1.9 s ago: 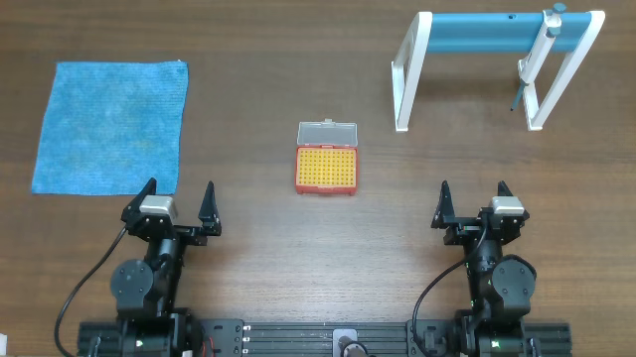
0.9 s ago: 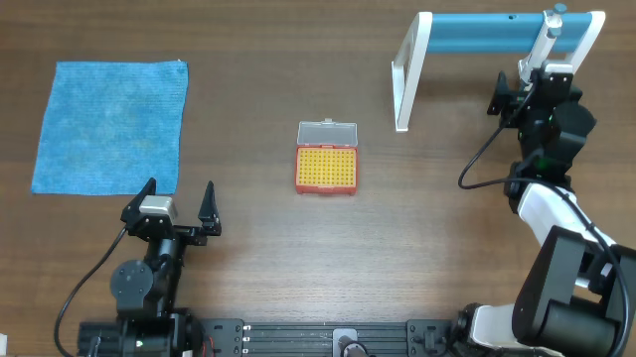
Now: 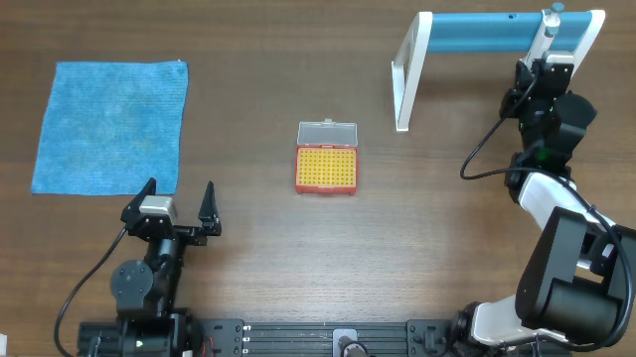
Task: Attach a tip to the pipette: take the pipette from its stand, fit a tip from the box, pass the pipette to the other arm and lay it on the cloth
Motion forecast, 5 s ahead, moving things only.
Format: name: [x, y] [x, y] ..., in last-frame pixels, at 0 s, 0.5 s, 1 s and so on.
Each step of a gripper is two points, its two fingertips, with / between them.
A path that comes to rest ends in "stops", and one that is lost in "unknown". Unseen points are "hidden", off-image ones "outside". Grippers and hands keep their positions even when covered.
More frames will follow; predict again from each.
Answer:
white and blue pipette: [539, 51] [545, 45] [361, 128] [335, 131] [320, 132] [321, 131] [321, 127] [323, 119] [325, 112] [317, 123] [310, 126]
yellow pipette tip: [324, 166] [324, 166] [324, 166] hidden hidden hidden hidden hidden [350, 197] [332, 216] [322, 223]
robot's left gripper: [156, 180]/[209, 182] [156, 180]/[209, 182] [156, 180]/[209, 182] [156, 180]/[209, 182] [156, 180]/[209, 182] [156, 180]/[209, 182] [156, 180]/[209, 182] [156, 180]/[209, 182] [156, 180]/[209, 182] [209, 192]/[206, 177] [221, 93]/[214, 81]
robot's right gripper: [528, 59]/[533, 59] [533, 53]/[539, 53] [339, 132]/[343, 128] [313, 138]/[317, 134] [312, 139]/[316, 135] [312, 139]/[316, 136] [311, 139]/[315, 135] [309, 120]/[313, 116] [320, 135]/[324, 132] [305, 151]/[309, 149] [303, 153]/[306, 151]

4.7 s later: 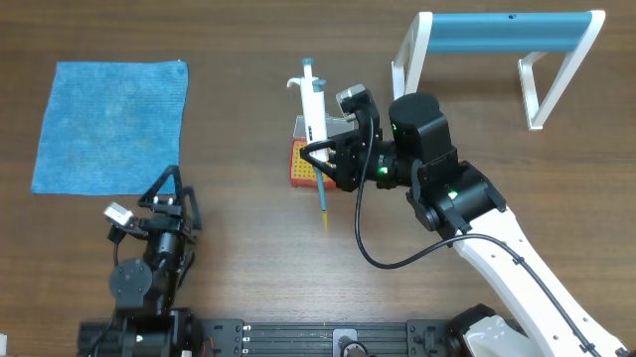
white and blue pipette: [314, 127] [308, 125] [295, 110] [144, 129] [114, 108] [110, 118] stops
yellow pipette tip: [325, 223] [320, 222] [330, 211] [220, 214] hidden hidden hidden hidden hidden [98, 186] [98, 186]
robot's left gripper: [189, 185]/[173, 167] [303, 96]/[299, 107] [310, 95]/[310, 94] [55, 106]/[65, 103] [91, 103]/[100, 103] [103, 104]/[120, 104] [56, 80]/[115, 81] [157, 185]/[211, 178] [180, 174]/[229, 164] [144, 162]/[196, 164] [153, 184]/[199, 178]
robot's right gripper: [304, 151]/[308, 149] [297, 151]/[301, 149] [295, 178]/[317, 167] [332, 170]/[359, 168] [309, 153]/[335, 152] [310, 151]/[337, 151] [326, 135]/[356, 135] [428, 228]/[471, 215] [430, 236]/[473, 224] stops

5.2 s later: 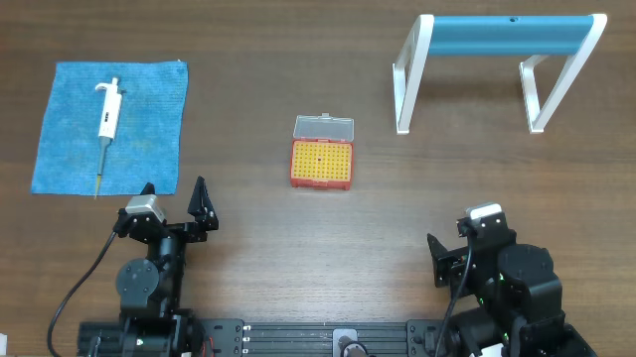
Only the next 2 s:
robot's right gripper: [430, 237]/[473, 225] [459, 178]/[503, 178] [456, 182]/[498, 182] stops

